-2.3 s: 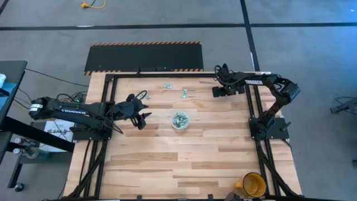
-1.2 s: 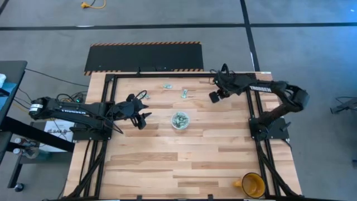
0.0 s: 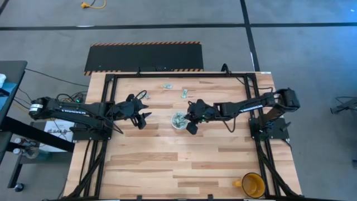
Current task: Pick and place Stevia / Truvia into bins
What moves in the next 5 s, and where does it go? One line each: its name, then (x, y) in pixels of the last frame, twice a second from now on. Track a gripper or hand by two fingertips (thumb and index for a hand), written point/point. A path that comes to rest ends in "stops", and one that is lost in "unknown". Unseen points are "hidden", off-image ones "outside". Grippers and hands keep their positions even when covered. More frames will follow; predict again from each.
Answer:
green sweetener packet: (144, 95) (144, 95) (144, 95) (144, 95) (144, 95) hidden hidden hidden hidden hidden (172, 113)
robot's left gripper: (149, 107)/(152, 112) (149, 107)/(152, 113) (149, 107)/(152, 113) (144, 97)/(148, 101) (135, 91)/(140, 92) (138, 95)/(143, 96) (138, 97)/(144, 98) (139, 96)/(141, 96) (140, 97)/(140, 97) (160, 101)/(160, 101) (170, 119)/(170, 119)
robot's right gripper: (184, 117)/(184, 117) (183, 120)/(183, 120) (183, 122)/(184, 119) (188, 108)/(189, 105) (194, 100)/(196, 97) stops

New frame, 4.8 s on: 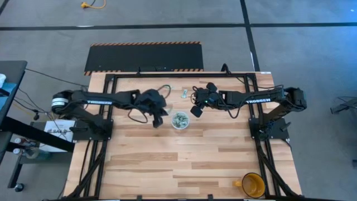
green sweetener packet: (168, 111) (177, 116) stops
robot's left gripper: (167, 114)/(167, 114) (172, 119)/(172, 120) (173, 118)/(173, 119) (168, 115)/(168, 119) (160, 105)/(162, 110) (153, 101)/(154, 106) (150, 101)/(151, 106) (150, 104)/(152, 108) stops
robot's right gripper: (193, 99)/(195, 96) (193, 99)/(195, 96) (193, 99)/(195, 96) (191, 96)/(193, 93) (195, 83)/(197, 81) (189, 84)/(191, 82) (181, 90)/(183, 89) (182, 89)/(188, 88) (186, 90)/(191, 91) stops

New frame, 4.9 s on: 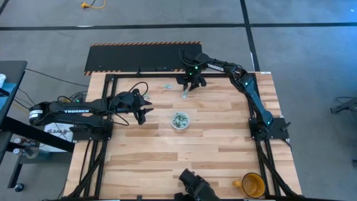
hand in blue glove on the right: outside outside (199, 197)/(196, 188) (192, 198)/(190, 190) (190, 199)/(187, 191) outside outside outside outside outside outside
robot's left gripper: (153, 104)/(154, 108) (153, 104)/(154, 108) (153, 104)/(154, 108) (152, 104)/(153, 109) (152, 104)/(153, 109) (151, 106)/(152, 110) (151, 105)/(152, 110) (150, 104)/(152, 108) (149, 101)/(151, 105) (145, 95)/(148, 98) (146, 95)/(149, 97)
robot's right gripper: (184, 91)/(188, 91) (183, 88)/(187, 87) (187, 92)/(186, 87) (188, 92)/(185, 88) (186, 93)/(182, 89) (190, 97)/(188, 94) (190, 110)/(189, 109) (194, 107)/(194, 106) (197, 91)/(197, 91) (198, 85)/(198, 85) (198, 94)/(198, 94)

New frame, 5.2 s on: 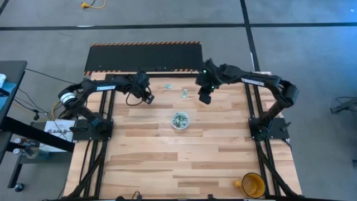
green sweetener packet: hidden hidden hidden hidden hidden hidden (172, 109) (176, 116) (177, 119) stops
robot's left gripper: (146, 95)/(149, 98) (144, 94)/(148, 95) (142, 96)/(146, 95) (144, 97)/(148, 97) (151, 91)/(151, 91) (157, 92)/(157, 92) (172, 112)/(172, 112) (176, 121)/(176, 121) (176, 120)/(176, 121) (174, 95)/(176, 100) (165, 82)/(166, 87)
robot's right gripper: (198, 94)/(198, 94) (199, 93)/(199, 93) (194, 94)/(194, 94) (194, 94)/(194, 94) (193, 94)/(193, 94) (190, 94)/(190, 94) (193, 95)/(193, 95) (193, 95)/(193, 95) (193, 95)/(193, 95) (193, 96)/(193, 96) (195, 100)/(195, 100)

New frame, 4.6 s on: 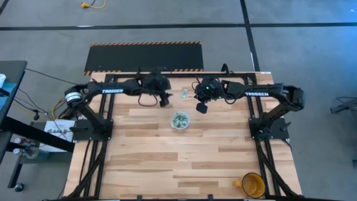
green sweetener packet: hidden (167, 87) (167, 87) (167, 87) (168, 87) (176, 97) hidden hidden hidden hidden (173, 124)
robot's left gripper: (172, 90)/(173, 95) (165, 83)/(167, 87) (166, 84)/(167, 88) (166, 84)/(167, 88) (167, 84)/(167, 84) (177, 99)/(177, 99) (179, 118)/(179, 118) (178, 121)/(178, 121) (179, 119)/(179, 120) (181, 114)/(181, 120) (182, 81)/(185, 86)
robot's right gripper: (194, 97)/(194, 97) (194, 100)/(194, 100) (193, 101)/(193, 101) (193, 101)/(193, 101) (193, 101)/(193, 101) (196, 102)/(196, 102) (198, 104)/(198, 104) stops

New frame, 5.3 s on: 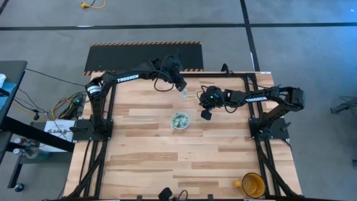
robot's left gripper: (180, 79)/(184, 82) (180, 86)/(184, 89) (182, 86)/(186, 88) (180, 89)/(184, 92) (183, 90)/(188, 92) (183, 92)/(188, 94) (175, 93)/(178, 98) (179, 89)/(181, 94) (181, 87)/(184, 92) (200, 94)/(200, 99) (206, 105)/(205, 111)

